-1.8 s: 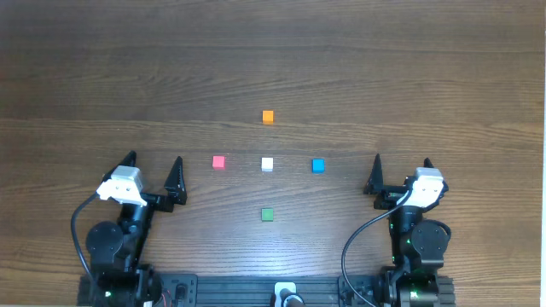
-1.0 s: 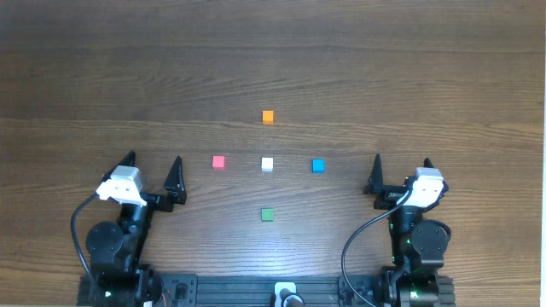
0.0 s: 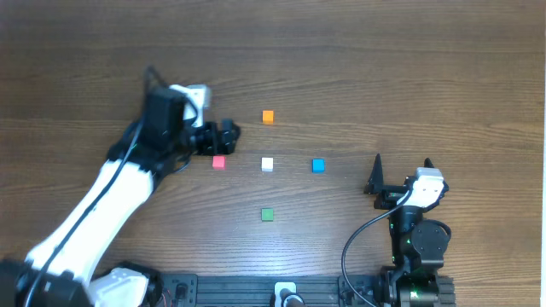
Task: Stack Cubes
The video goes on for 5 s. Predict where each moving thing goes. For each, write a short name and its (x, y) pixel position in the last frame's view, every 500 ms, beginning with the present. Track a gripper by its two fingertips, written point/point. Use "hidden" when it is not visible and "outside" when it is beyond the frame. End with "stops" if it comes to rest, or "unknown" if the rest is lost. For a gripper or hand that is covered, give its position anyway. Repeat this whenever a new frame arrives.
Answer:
robot's left gripper: (205, 130)/(239, 131) (210, 155)/(245, 152) (203, 163)/(236, 159) (208, 164)/(237, 163) (214, 163)/(228, 163) (217, 162)/(224, 162) (246, 145)/(254, 144) (266, 153)/(274, 152) (264, 159)/(272, 159) stops

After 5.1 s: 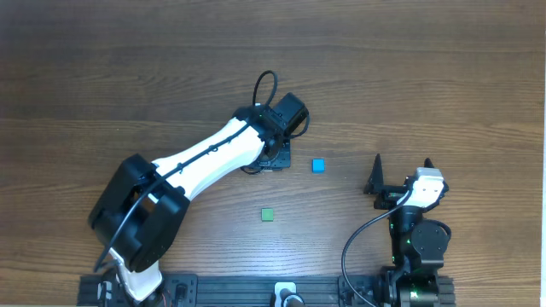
robot's left gripper: (266, 162)/(274, 162) (265, 162)/(274, 162) (265, 162)/(274, 162) (264, 163)/(274, 163) (261, 163)/(277, 163) (259, 132)/(295, 129) (250, 117)/(281, 113) (257, 115)/(281, 114) (264, 119)/(280, 119) (268, 119)/(275, 119) (264, 121)/(272, 121)

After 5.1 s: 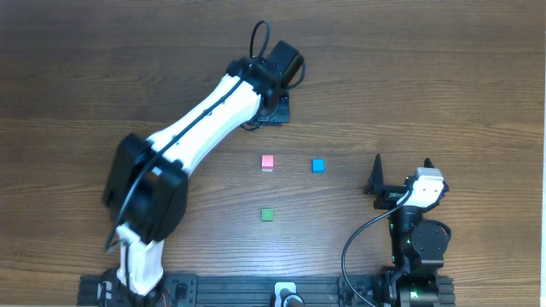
robot's left gripper: (265, 118)/(274, 118) (276, 149)/(284, 149) (269, 151)/(277, 151) (267, 154)/(275, 153) (267, 157)/(275, 157) (267, 158)/(276, 158) (264, 160)/(272, 159) (264, 160)/(273, 159) (265, 160)/(273, 160) (264, 161)/(276, 160) (256, 159)/(289, 156)

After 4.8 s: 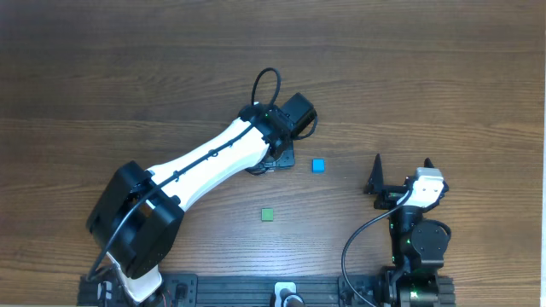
robot's left gripper: (262, 161)/(278, 160) (246, 130)/(283, 122) (143, 42)/(186, 22) (77, 123)/(121, 116) (111, 147)/(155, 148) stops
robot's right gripper: (379, 156)/(424, 160) (379, 156)/(424, 160) (379, 156)/(424, 160) (379, 156)/(424, 160) (379, 156)/(424, 160) (365, 159)/(408, 158) (363, 180)/(406, 181) (370, 197)/(415, 197) (377, 154)/(420, 151) (311, 157)/(356, 151) (266, 190)/(311, 189)

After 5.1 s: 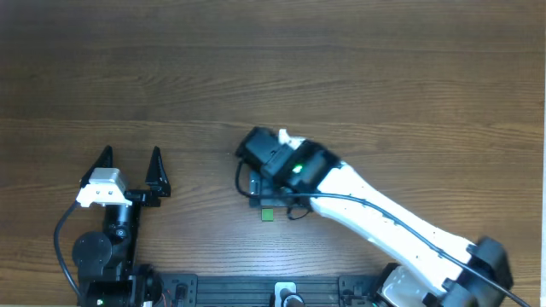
robot's right gripper: (261, 193)/(305, 194) (252, 208)/(292, 209) (246, 212)/(284, 210) (249, 212)/(285, 211) (257, 210)/(280, 210) (262, 211)/(275, 211) (264, 210)/(271, 210) (270, 213)/(277, 213) (263, 166)/(271, 165) (264, 155)/(271, 154) (266, 153)/(273, 152)

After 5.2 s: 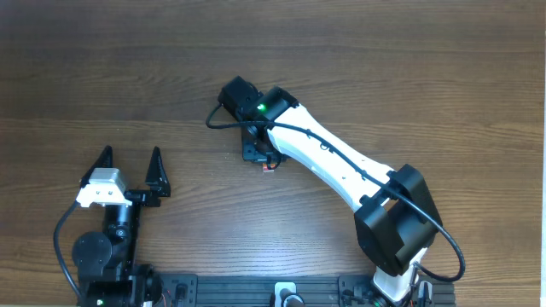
robot's right gripper: (265, 153)/(272, 153) (264, 153)/(271, 152) (263, 152)/(270, 152) (263, 153)/(271, 153) (259, 155)/(278, 154) (251, 151)/(291, 148) (294, 127)/(339, 130) (298, 154)/(338, 157) (297, 161)/(335, 162) (298, 162)/(332, 163) (306, 163)/(324, 164)

